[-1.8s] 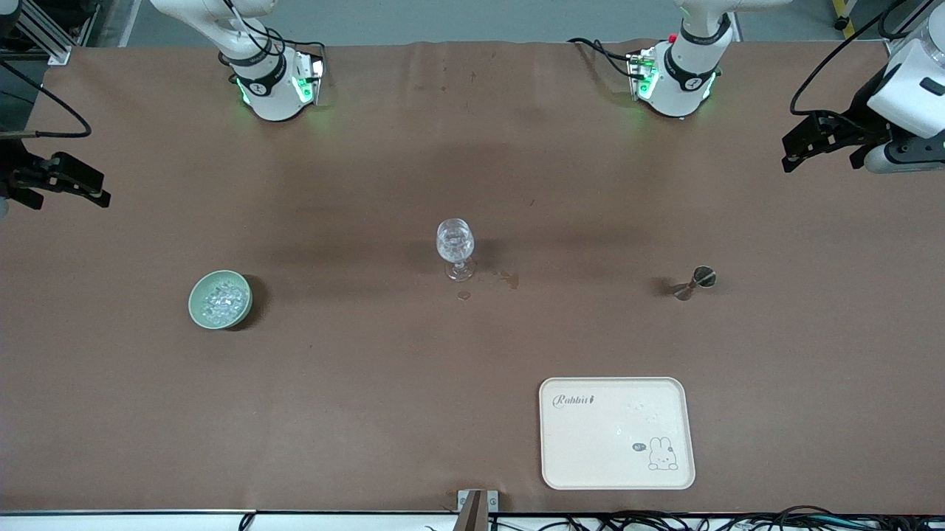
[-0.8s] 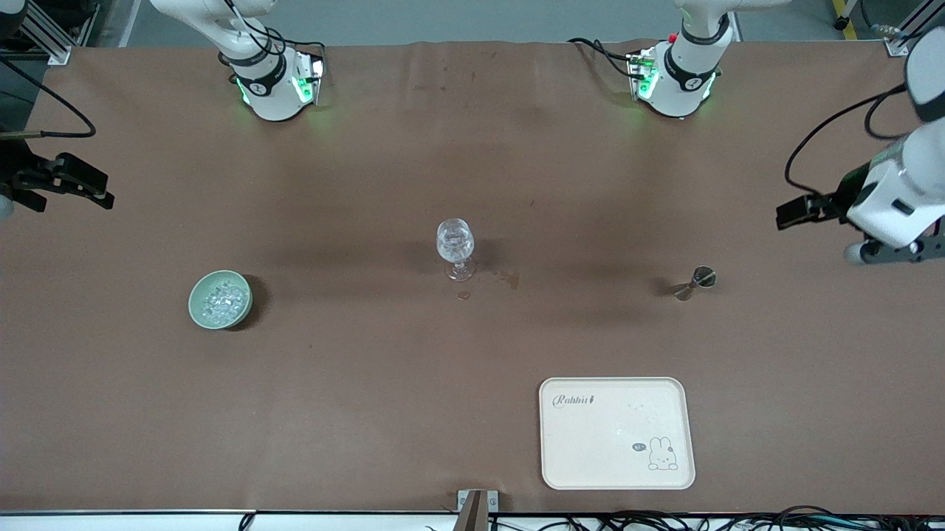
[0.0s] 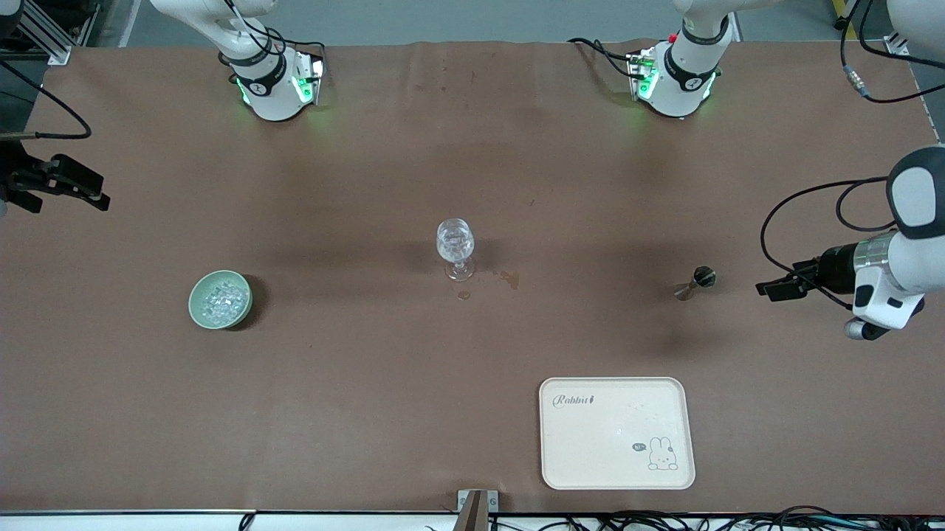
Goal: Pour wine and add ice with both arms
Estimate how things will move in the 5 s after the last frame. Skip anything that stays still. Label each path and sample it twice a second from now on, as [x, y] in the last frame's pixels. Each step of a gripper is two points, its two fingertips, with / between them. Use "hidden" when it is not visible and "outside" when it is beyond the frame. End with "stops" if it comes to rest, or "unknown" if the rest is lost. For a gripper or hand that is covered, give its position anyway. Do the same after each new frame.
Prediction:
metal jigger: [697, 283] [697, 283] [697, 283] [697, 283] [697, 283] [697, 283] [697, 283] [695, 284] [688, 287] [677, 290] [658, 285]
robot's left gripper: [759, 290]/[792, 270] [741, 305]/[756, 277] [720, 307]/[726, 279] [715, 306]/[718, 276] [704, 305]/[707, 276] [695, 300]/[698, 275] [688, 298]/[691, 277] [687, 294]/[689, 279] [686, 290]/[687, 282] [676, 298]/[677, 290] [649, 294]/[651, 284]
robot's right gripper: [42, 207]/[104, 205] [40, 209]/[102, 207] [40, 209]/[102, 207] [38, 209]/[100, 207] [37, 209]/[100, 207] [42, 213]/[103, 211] [42, 215]/[103, 213] [48, 218]/[109, 217] [82, 242]/[137, 241] [123, 269]/[171, 268] [153, 292]/[194, 292]

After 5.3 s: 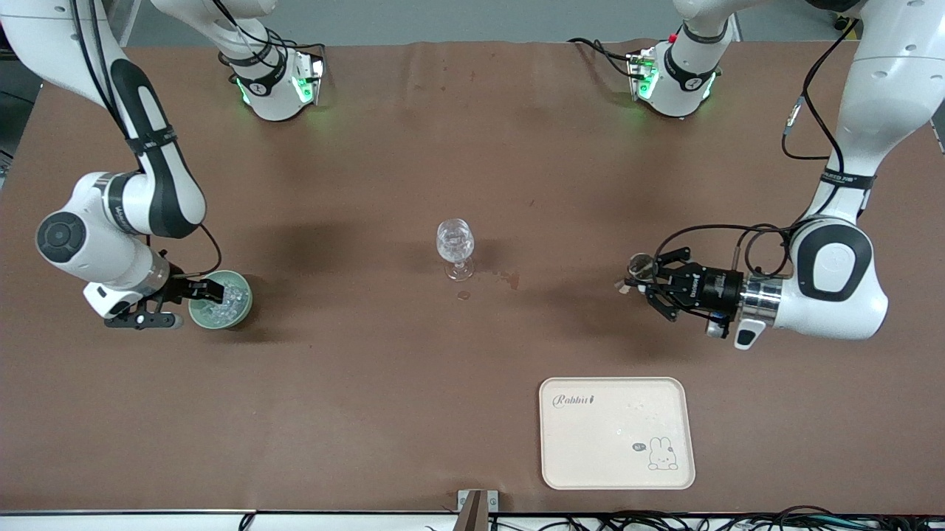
metal jigger: [636, 273] [572, 258] [539, 250] [510, 243] [480, 235] [473, 235] [470, 235] [475, 236] [480, 238] [484, 241] [486, 244]
clear ice cube: [230, 301] [230, 301] [230, 301] [230, 301] [230, 301] [199, 294] [159, 279] [129, 243] [114, 210] [79, 198] [77, 199]
robot's left gripper: [626, 281]/[628, 271] [565, 269]/[568, 258] [506, 257]/[508, 247] [491, 251]/[494, 241] [487, 245]/[490, 236] [481, 243]/[484, 234] [481, 244]/[483, 234] [484, 246]/[486, 237] stops
robot's right gripper: [179, 299]/[217, 299] [194, 300]/[226, 299] [202, 303]/[231, 302] [205, 302]/[233, 301] [211, 301]/[229, 300] [211, 296]/[221, 295] [146, 275]/[158, 275] [105, 234]/[119, 234] [108, 205]/[123, 206] [63, 185]/[79, 186] [71, 192]/[87, 193]

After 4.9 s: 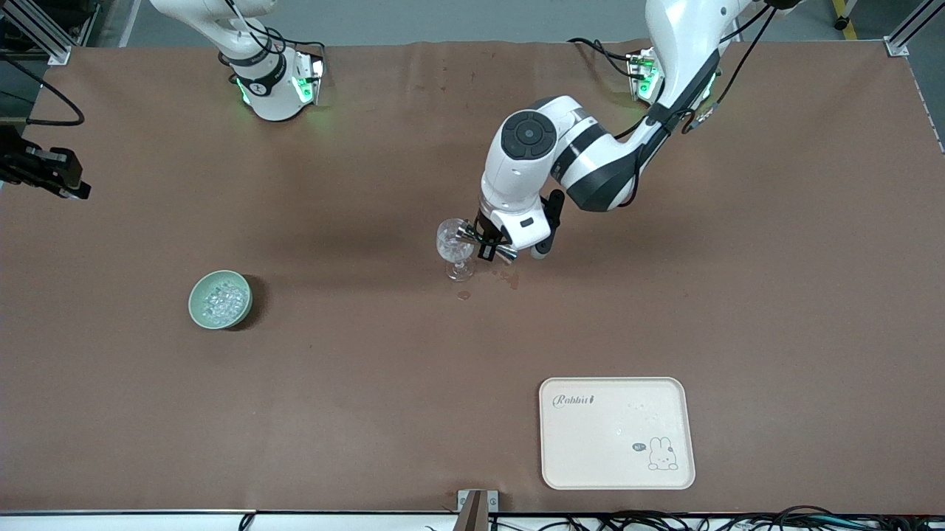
metal jigger: [486, 243] [487, 245] [488, 247] [489, 248] [482, 242] [492, 266] [583, 332] [650, 383] [655, 397] [660, 410] [661, 416]
clear ice cube: [77, 199] [80, 201] [84, 203] [87, 204] [89, 204] [108, 204] [236, 215] [342, 225] [393, 233] [443, 241] [459, 242]
robot's left gripper: [486, 250]/[489, 242] [486, 253]/[489, 244] [486, 253]/[489, 245] [485, 254]/[490, 246] [479, 249]/[482, 241] [502, 278]/[502, 267] [602, 347]/[599, 335] [643, 394]/[639, 382] [678, 414]/[674, 403] [660, 424]/[656, 414] [656, 427]/[652, 418]
robot's right gripper: [70, 191]/[86, 192] [74, 195]/[90, 195] [80, 197]/[95, 197] [80, 198]/[96, 198] [81, 198]/[97, 198] [95, 198]/[110, 198] [209, 204]/[224, 205] [359, 222]/[372, 222] [416, 225]/[429, 224] [437, 232]/[448, 231] [440, 235]/[452, 235]

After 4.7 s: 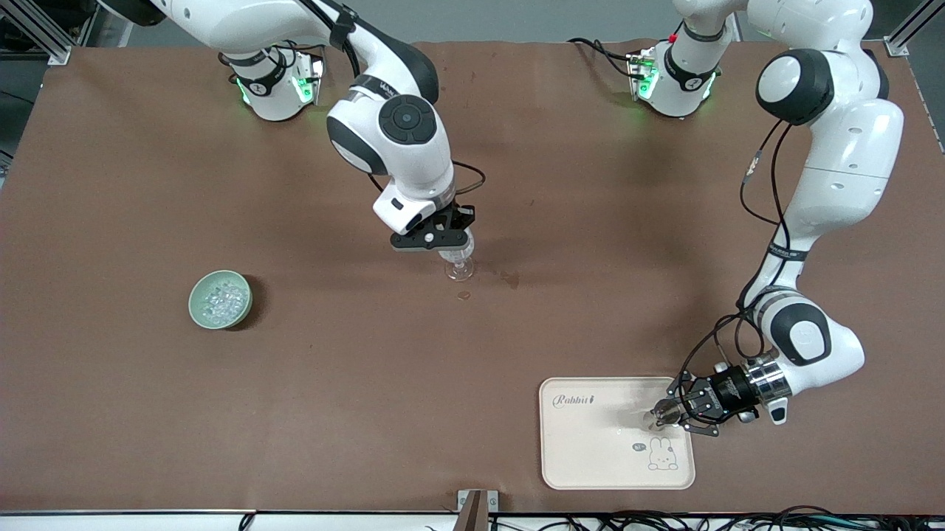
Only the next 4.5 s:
robot's left gripper: [659, 425]/[654, 415] [655, 428]/[651, 418] [665, 435]/[651, 404] [710, 418]/[706, 375] [753, 381]/[765, 341] [789, 323]/[824, 290] [822, 256]/[879, 241] [784, 189]/[847, 183] [778, 156]/[839, 150] [786, 153]/[847, 146]
robot's right gripper: [437, 235]/[449, 235] [442, 234]/[454, 234] [444, 232]/[456, 232] [432, 230]/[469, 229] [367, 247]/[418, 249] [205, 249]/[264, 255] [49, 218]/[110, 226] outside/[54, 192] outside/[38, 182] outside/[62, 201]

